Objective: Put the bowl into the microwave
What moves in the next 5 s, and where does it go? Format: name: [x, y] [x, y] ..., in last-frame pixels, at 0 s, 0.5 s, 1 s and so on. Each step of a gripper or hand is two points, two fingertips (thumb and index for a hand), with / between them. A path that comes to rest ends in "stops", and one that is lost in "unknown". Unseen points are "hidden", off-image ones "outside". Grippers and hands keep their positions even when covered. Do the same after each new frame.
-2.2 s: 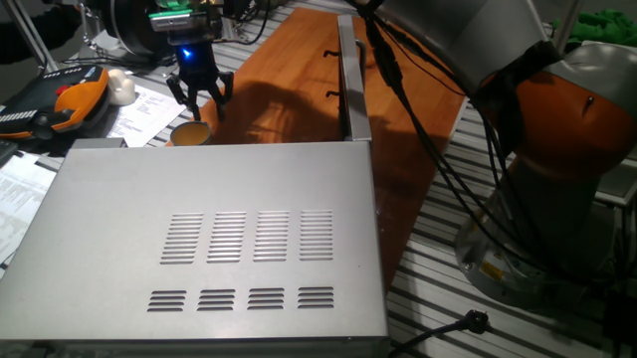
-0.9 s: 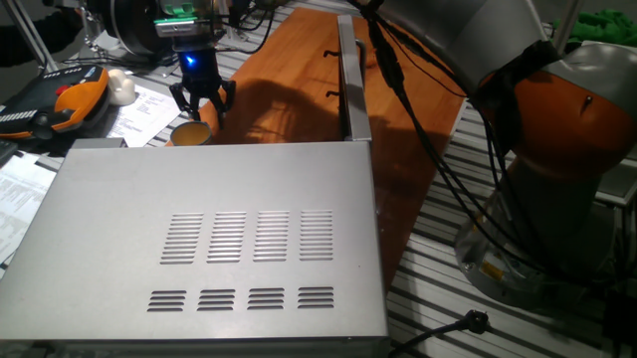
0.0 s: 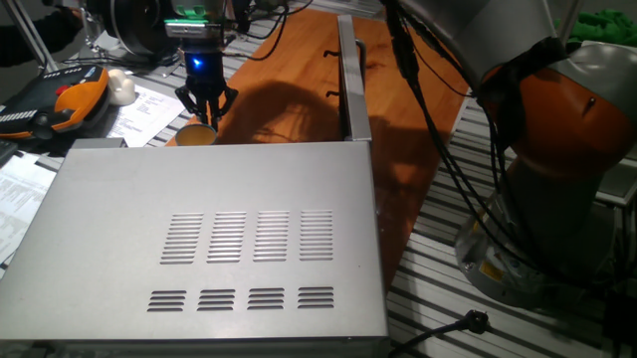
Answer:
robot gripper: [207, 131]/[215, 130] [205, 128]/[213, 127] [206, 126]/[215, 125] [206, 132]/[216, 130] [201, 133]/[211, 131] [199, 133]/[209, 131] [198, 133]/[209, 131] [197, 132]/[208, 130] [209, 145]/[220, 143] [215, 158]/[227, 156] [215, 172]/[227, 170]

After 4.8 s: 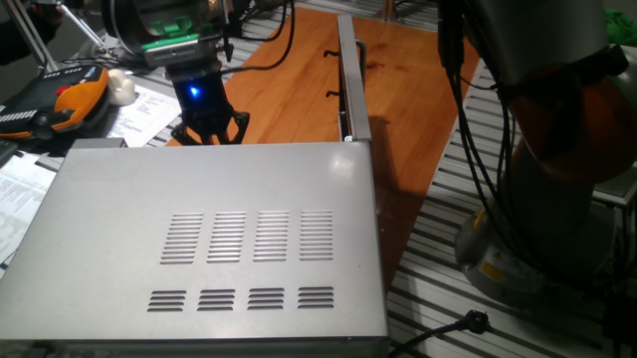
robot gripper: [214, 167]/[226, 165] [216, 179]/[228, 177] [216, 187]/[228, 185] [212, 194]/[224, 192] [209, 199]/[221, 197] [210, 200]/[222, 198] [211, 201]/[223, 199] stops
human hand on the left: outside outside outside outside outside outside outside outside outside [241, 18]/[228, 29] [284, 32]/[265, 37]
human hand on the right: outside outside outside outside outside outside outside outside [400, 10]/[402, 19] [420, 23]/[424, 32] [425, 26]/[427, 37]

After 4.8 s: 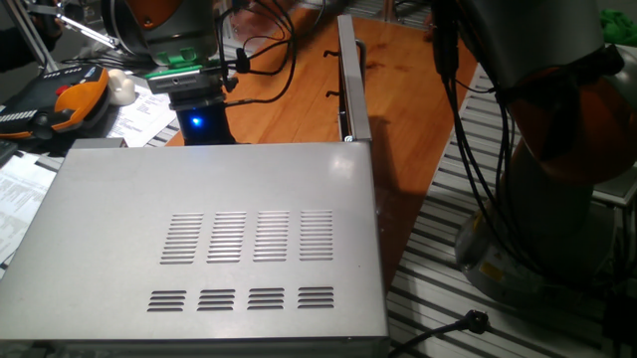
human hand on the left: [262, 33]/[239, 40] [317, 31]/[305, 34] outside outside outside outside outside outside outside outside outside

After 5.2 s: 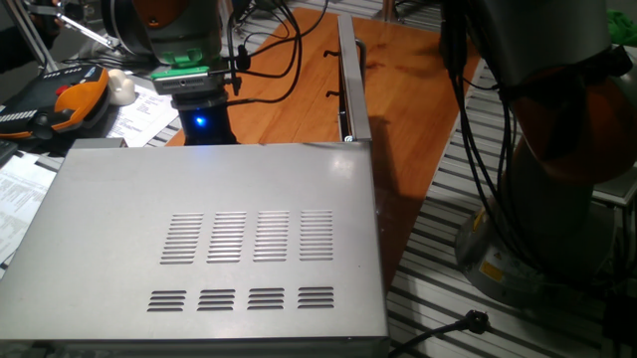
robot gripper: [215, 199]/[227, 197] [214, 203]/[226, 201] [213, 204]/[226, 202] [207, 203]/[230, 201] [203, 202]/[232, 200] [200, 196]/[230, 194] [202, 175]/[228, 173] [214, 143]/[232, 141] [226, 112]/[236, 110] [235, 90]/[240, 89] [241, 85]/[246, 84]
human hand on the right: outside outside outside outside outside outside [418, 30]/[419, 40] [417, 29]/[418, 39] [416, 29]/[417, 39] [409, 33]/[410, 47] [392, 42]/[396, 66]

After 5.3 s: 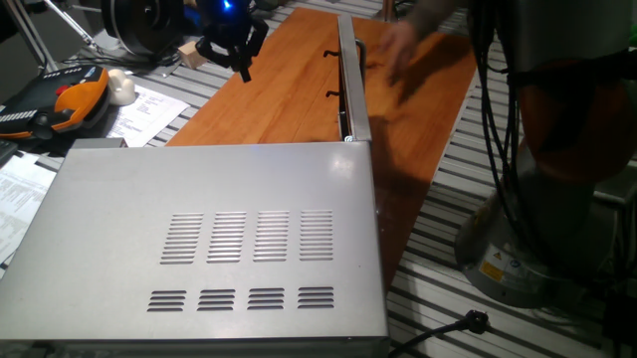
silver microwave door: [350, 89] [325, 100] [325, 100] [342, 92] [328, 100] [295, 119] [262, 137] [249, 144] stops
robot gripper: [244, 82]/[249, 81] [244, 82]/[249, 81] [249, 65]/[254, 64] [258, 39]/[263, 38] [257, 40]/[262, 39] [250, 60]/[255, 59] [243, 80]/[248, 79] [239, 89]/[244, 88] [239, 91]/[244, 89] [238, 91]/[243, 89] [223, 106]/[228, 105]
human hand on the right: [382, 48]/[387, 78] [345, 53]/[345, 70] [338, 49]/[338, 67] [350, 40]/[356, 67] [365, 34]/[372, 61] [382, 31]/[386, 51] [398, 28]/[400, 40] [405, 27]/[406, 36] stops

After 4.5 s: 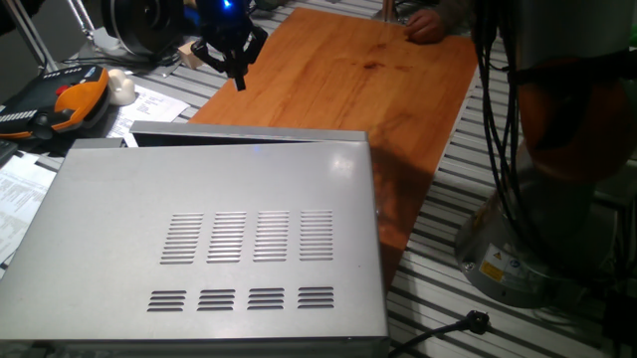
robot gripper: [238, 91]/[243, 89] [223, 106]/[228, 105] [215, 122]/[220, 121] [218, 129]/[223, 128] [223, 134]/[228, 133] [227, 139]/[232, 138] [226, 137]/[231, 136] [226, 120]/[232, 119] [239, 99]/[245, 98] [253, 78]/[259, 78] [257, 75]/[263, 75]
human hand on the right: [406, 27]/[407, 36] [405, 27]/[406, 36] [405, 27]/[406, 36] [405, 27]/[406, 36] [405, 27]/[406, 36] [405, 27]/[406, 36] [405, 27]/[406, 36] [406, 27]/[407, 36] [406, 26]/[407, 36] [406, 26]/[406, 36] [433, 33]/[433, 43]

